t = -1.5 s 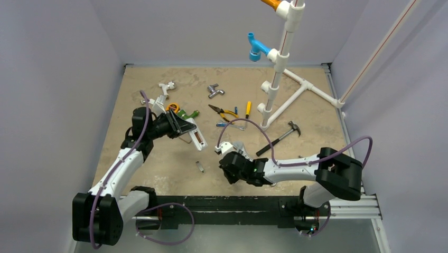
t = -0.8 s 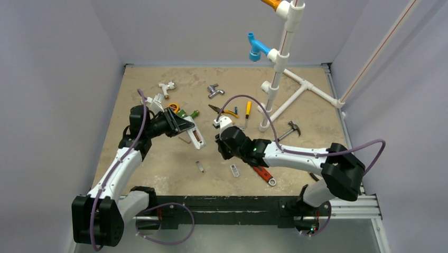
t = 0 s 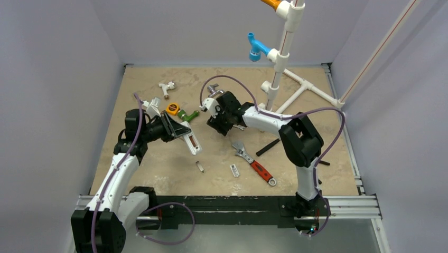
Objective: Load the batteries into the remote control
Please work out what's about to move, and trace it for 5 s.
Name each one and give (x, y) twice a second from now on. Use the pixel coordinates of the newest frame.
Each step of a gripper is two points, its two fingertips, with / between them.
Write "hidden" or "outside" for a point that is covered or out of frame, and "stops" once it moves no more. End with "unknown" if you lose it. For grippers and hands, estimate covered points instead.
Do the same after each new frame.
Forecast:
white remote control: (191, 138) (191, 138) (191, 138) (190, 138) (190, 138) (191, 136) (196, 134) (209, 136) stops
blue battery: hidden hidden hidden hidden (221, 131) (224, 137) (229, 141) (235, 144) (234, 149) (233, 149) (233, 135)
robot's left gripper: (188, 130)/(190, 129) (188, 130)/(189, 129) (188, 130)/(189, 129) (188, 130)/(189, 129) (188, 131)/(189, 129) (187, 129)/(189, 128) (198, 129)/(200, 128) (209, 127)/(211, 127) (211, 127)/(212, 129) (211, 130)/(211, 133) (209, 126)/(210, 128)
robot's right gripper: (219, 132)/(224, 121) (220, 128)/(223, 119) (220, 130)/(222, 123) (221, 131)/(222, 127) (224, 134)/(225, 132) (220, 142)/(221, 140) (230, 140)/(231, 139) (236, 147)/(237, 144) (234, 151)/(235, 149) (234, 152)/(234, 150) (233, 138)/(234, 136)

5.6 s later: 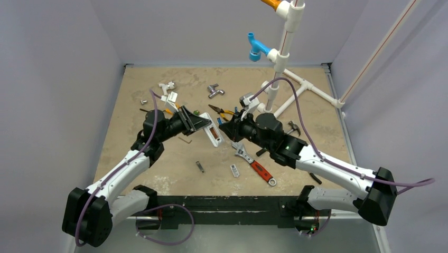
blue battery: (220, 122) (215, 127) (214, 130) (214, 132) (214, 133) (215, 135) (216, 138) (217, 141) stops
robot's right gripper: (220, 126)/(221, 125) (214, 132)/(215, 131) (213, 132)/(215, 131) (212, 133)/(215, 131) (210, 134)/(216, 130) (213, 128)/(221, 124) (216, 129)/(224, 122) (215, 133)/(222, 128) (215, 134)/(219, 131) (215, 134)/(217, 133) (215, 134)/(216, 133)

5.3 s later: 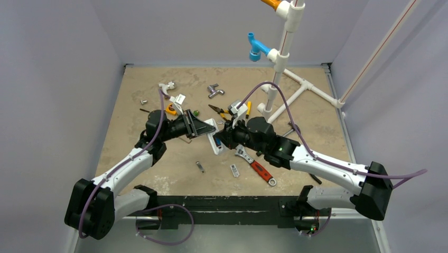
white remote control: (215, 136) (215, 136) (215, 137) (217, 140) (221, 149) (223, 149) stops
blue battery: (218, 142) (218, 142) (218, 142) (219, 144) (223, 153) (225, 153) stops
robot's left gripper: (214, 128)/(215, 128) (214, 128)/(215, 128) (214, 128)/(215, 128) (216, 132)/(217, 131) (223, 140)/(224, 140) (225, 140)/(226, 140) stops
robot's right gripper: (215, 134)/(217, 133) (216, 134)/(219, 132) (216, 136)/(222, 131) (223, 138)/(229, 128) (227, 150)/(229, 140) (224, 151)/(225, 143) (223, 150)/(224, 144) (223, 152)/(224, 146) stops

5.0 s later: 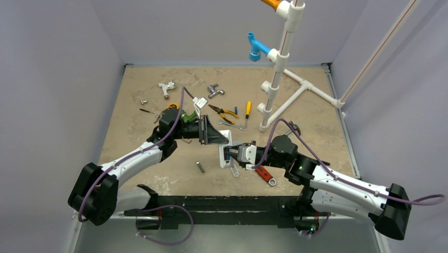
white remote control: (225, 148) (225, 148) (224, 145) (218, 140) (204, 141) stops
blue battery: (227, 153) (227, 152) (226, 148) (220, 144) (207, 145) stops
white pipe frame with taps: (293, 73) (293, 73) (293, 73) (293, 73) (293, 73) (293, 73) (293, 73) (293, 73) (293, 73) (298, 73) (307, 75)
robot's left gripper: (228, 139)/(228, 139) (228, 139)/(228, 139) (227, 137)/(228, 137) (217, 130)/(218, 129) (204, 133)/(205, 132) stops
robot's right gripper: (225, 152)/(225, 148) (225, 153)/(226, 150) (226, 155)/(227, 152) (226, 151)/(229, 140) (214, 130)/(221, 122) (219, 99)/(229, 97) (232, 107)/(240, 106) (234, 108)/(239, 108) (237, 109)/(238, 109) (238, 105)/(239, 104) (227, 143)/(228, 142)

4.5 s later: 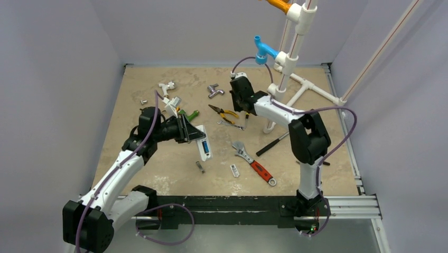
white pipe frame with taps: (298, 73) (307, 75) (301, 74) stops
robot's left gripper: (203, 134)/(205, 134) (202, 135)/(204, 134) (202, 133)/(203, 133) (199, 133)/(201, 133) (202, 131)/(203, 132) (202, 135)/(202, 138) (201, 141)/(201, 144) (201, 140)/(201, 142) stops
robot's right gripper: (238, 105)/(239, 105) (227, 140)/(228, 139) (226, 155)/(227, 155) (219, 154)/(222, 152) (217, 150)/(223, 145) (222, 150)/(228, 145) (226, 150)/(230, 144) (227, 156)/(229, 152) (226, 158)/(227, 157) (223, 162)/(224, 161) (220, 162)/(221, 161)

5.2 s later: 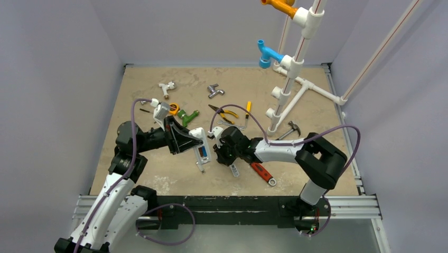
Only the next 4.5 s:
blue battery: hidden hidden hidden (218, 156) (218, 156) (218, 156) (218, 159) (218, 165) stops
robot's right gripper: (218, 162)/(219, 161) (214, 160)/(214, 159) (211, 158)/(212, 157) (207, 150)/(208, 150) (211, 149)/(212, 148) (213, 152)/(214, 152) (213, 155)/(214, 154) (214, 161)/(215, 160) (221, 160)/(222, 159) (220, 167)/(221, 166)

